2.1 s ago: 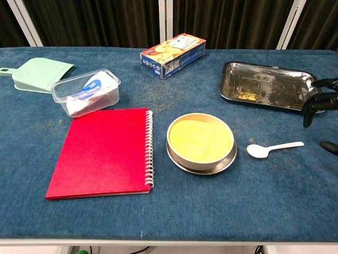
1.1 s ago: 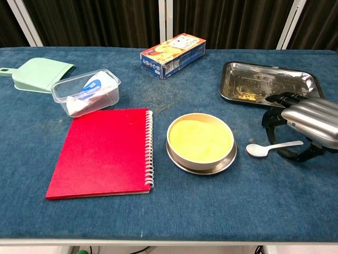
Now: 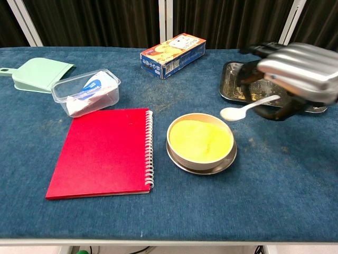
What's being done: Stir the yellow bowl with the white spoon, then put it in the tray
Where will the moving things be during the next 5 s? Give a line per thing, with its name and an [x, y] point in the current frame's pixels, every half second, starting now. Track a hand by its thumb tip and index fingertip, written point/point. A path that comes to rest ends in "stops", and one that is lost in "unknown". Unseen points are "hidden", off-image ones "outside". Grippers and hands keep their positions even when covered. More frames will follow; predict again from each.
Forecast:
white plastic spoon: [245, 108] [198, 129] [197, 135] [197, 136] [197, 136] [208, 116] [218, 103] [204, 120] [202, 129] [210, 107] [213, 97]
silver and black robot hand: [254, 108]/[249, 103] [208, 127]/[200, 119] [209, 135]/[196, 123] [208, 134]/[203, 126] [206, 133]/[203, 127] [219, 111]/[215, 105] [223, 91]/[217, 88] [208, 107]/[201, 105] [210, 116]/[204, 112] [221, 100]/[216, 95] [222, 86]/[215, 82]

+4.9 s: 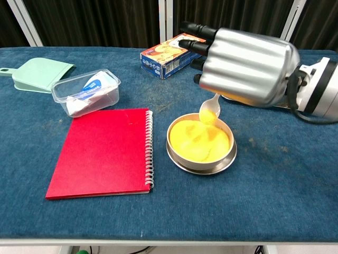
white plastic spoon: [215, 99] [205, 91] [202, 79] [204, 85] [209, 86] [202, 107] [201, 114] [216, 111] [219, 100] [205, 100] [204, 96]
silver and black robot hand: [224, 87]/[218, 83] [211, 81]/[204, 78] [208, 71]/[201, 68] [210, 77]/[203, 74] [214, 78]/[208, 75] [206, 99]/[199, 97] [206, 106]/[200, 102] [227, 103]/[222, 98] [231, 96]/[226, 89] [214, 88]/[207, 84] [211, 87]/[204, 84]

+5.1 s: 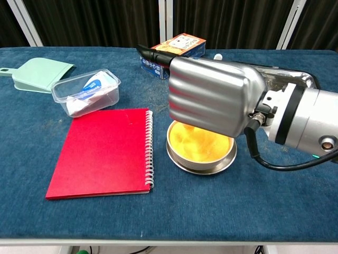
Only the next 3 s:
white plastic spoon: [204, 96] [206, 96] [211, 93] [229, 79] [265, 65] [265, 83] [259, 92]
silver and black robot hand: [211, 87]/[204, 84] [214, 88]/[207, 84] [219, 84]/[213, 80] [239, 74]/[234, 69] [274, 68]/[273, 61] [274, 85]/[274, 77] [276, 91]/[275, 68]

